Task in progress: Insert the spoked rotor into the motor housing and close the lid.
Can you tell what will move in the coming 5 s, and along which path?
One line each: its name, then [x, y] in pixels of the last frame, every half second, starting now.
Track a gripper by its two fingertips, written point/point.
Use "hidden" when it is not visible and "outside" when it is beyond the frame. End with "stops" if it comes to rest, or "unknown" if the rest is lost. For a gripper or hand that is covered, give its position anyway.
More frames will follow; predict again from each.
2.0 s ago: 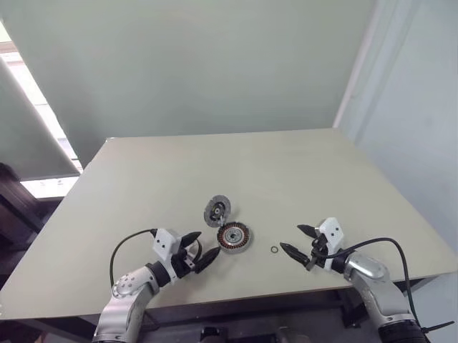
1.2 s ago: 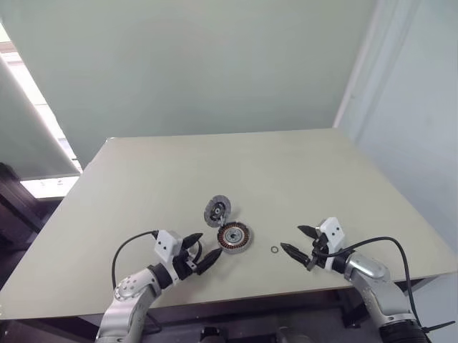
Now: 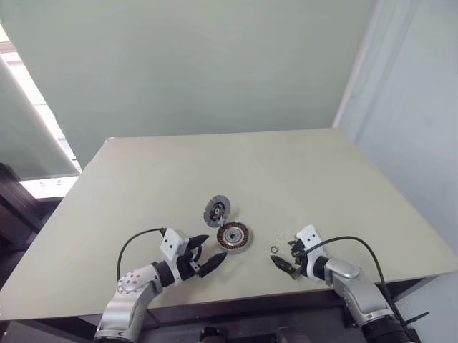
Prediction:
left gripper: [209, 236]/[227, 252] [208, 237]/[226, 253] [208, 236]/[225, 253] [208, 236]/[225, 252] [204, 239]/[223, 254] stops
right gripper: [288, 243]/[270, 256] [282, 241]/[265, 255] [274, 247]/[270, 251] [263, 222]/[259, 226] [240, 222]/[238, 224] [235, 229]/[232, 232] [233, 232]/[230, 235] stops

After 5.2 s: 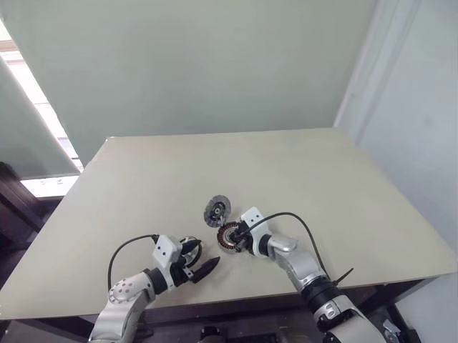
spoked metal rotor: [188, 250] [186, 251] [185, 252] [184, 252] [182, 253] [183, 254] [186, 256] [187, 263] [189, 269] [201, 267] [212, 266]
round gray motor lid: [217, 211] [215, 213] [212, 216] [210, 218] stops
left gripper: [201, 241]/[220, 257] [202, 240]/[220, 256] [203, 239]/[221, 255] [202, 240]/[221, 256] [197, 246]/[215, 255] [190, 252]/[202, 251] [186, 252]/[190, 251] [178, 260]/[181, 259] [170, 268]/[172, 267] [178, 256]/[186, 256] [188, 246]/[202, 247]
right gripper: [232, 233]/[230, 237] [234, 230]/[229, 237] [235, 231]/[232, 235] [235, 232]/[233, 236] [235, 230]/[233, 233] [236, 228]/[234, 231] [239, 227]/[236, 230] [240, 227]/[238, 230] [241, 227]/[239, 230] [243, 229]/[240, 232] [245, 230]/[242, 234]

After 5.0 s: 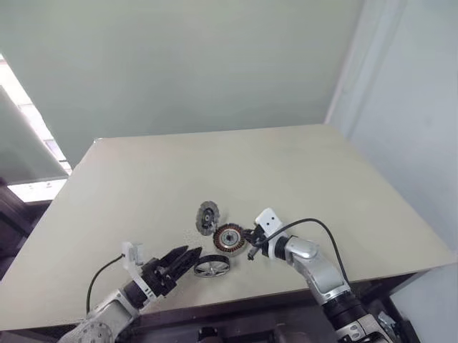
spoked metal rotor: [212, 266] [219, 265] [224, 264] [228, 261] [215, 247] [214, 234] [228, 229] [229, 233] [231, 235] [231, 240] [232, 244]
round gray motor lid: [208, 218] [208, 218] [208, 218] [208, 218] [208, 218] [208, 218] [208, 219] [208, 219] [208, 219] [215, 216] [224, 214]
left gripper: [188, 246]/[202, 247] [204, 247]/[218, 260] [208, 250]/[223, 268] [216, 256]/[222, 264] [206, 248]/[208, 250] [204, 237]/[207, 237] [218, 231]/[221, 232] [220, 233]/[223, 234] [223, 234]/[226, 236] [223, 224]/[227, 229] [220, 226]/[227, 229]
right gripper: [245, 230]/[242, 234] [245, 229]/[243, 232] [245, 228]/[243, 231] [245, 227]/[243, 230] [244, 227]/[242, 230] [249, 231]/[247, 234] [258, 240]/[255, 243] [260, 243]/[258, 246] stops

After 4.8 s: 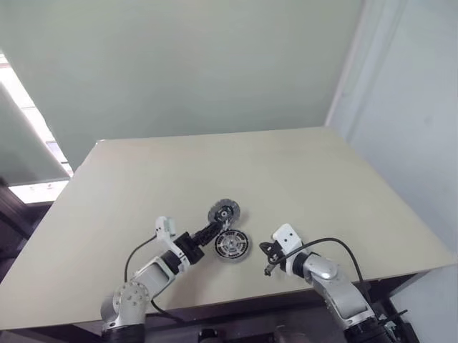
round gray motor lid: [224, 214] [224, 214] [226, 214] [227, 214] [227, 214] [228, 214] [228, 214] [228, 214] [228, 214] [228, 214] [238, 211]
left gripper: [218, 222]/[222, 226] [222, 231]/[235, 234] [233, 231]/[238, 234] [226, 232]/[230, 235] [220, 233]/[223, 235] [210, 236]/[213, 237] [202, 239]/[205, 240] [203, 244]/[205, 246] [207, 244]/[209, 247] [210, 245]/[212, 247] [212, 246]/[214, 248]
right gripper: [262, 243]/[260, 246] [260, 243]/[258, 246] [261, 243]/[259, 245] [261, 242]/[259, 245] [261, 242]/[258, 244] [256, 241]/[252, 256] [250, 239]/[242, 275] [249, 240]/[247, 275] [248, 236]/[248, 267] [245, 235]/[243, 266] [242, 232]/[239, 262]

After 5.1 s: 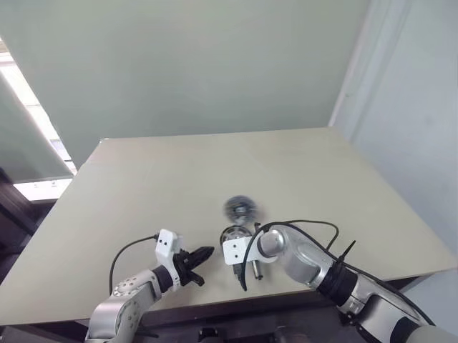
spoked metal rotor: [236, 240] [236, 239] [233, 246] [231, 250] [229, 251] stops
motor housing with copper coils: [237, 242] [237, 242] [234, 248] [232, 252] [229, 253] stops
round gray motor lid: [240, 210] [246, 219] [250, 224] [258, 232] [253, 233] [248, 233] [248, 234] [246, 235] [240, 238] [234, 242] [232, 243]
left gripper: [213, 247]/[214, 249] [211, 247]/[213, 249] [203, 247]/[205, 249] [203, 247]/[205, 249] [203, 246]/[205, 248] [199, 244]/[201, 246] [188, 243]/[190, 246] [194, 245]/[196, 247] stops
right gripper: [242, 232]/[238, 261] [241, 230]/[235, 259] [241, 235]/[225, 261] [242, 239]/[222, 263] [238, 238]/[218, 262] [231, 235]/[211, 258] [233, 213]/[219, 230] [252, 193]/[238, 207] [245, 207]/[231, 225] [239, 221]/[225, 243] [235, 227]/[223, 250]

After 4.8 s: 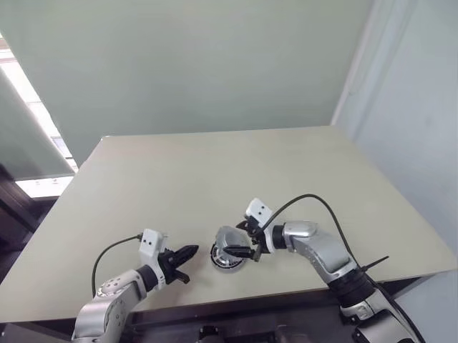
round gray motor lid: [232, 243] [231, 243] [230, 244] [230, 245] [230, 249] stops
left gripper: [197, 245]/[199, 247] [197, 246]/[199, 249] [197, 248]/[199, 250] [198, 249]/[200, 251] [200, 249]/[201, 251] [206, 255]/[207, 258] [206, 257]/[208, 260] [205, 254]/[207, 257] [205, 253]/[207, 256] stops
right gripper: [236, 227]/[223, 249] [234, 228]/[223, 250] [232, 229]/[224, 251] [231, 231]/[225, 253] [231, 234]/[227, 258] [232, 236]/[229, 261] [232, 235]/[228, 260] [231, 234]/[226, 256] [230, 234]/[224, 255] stops

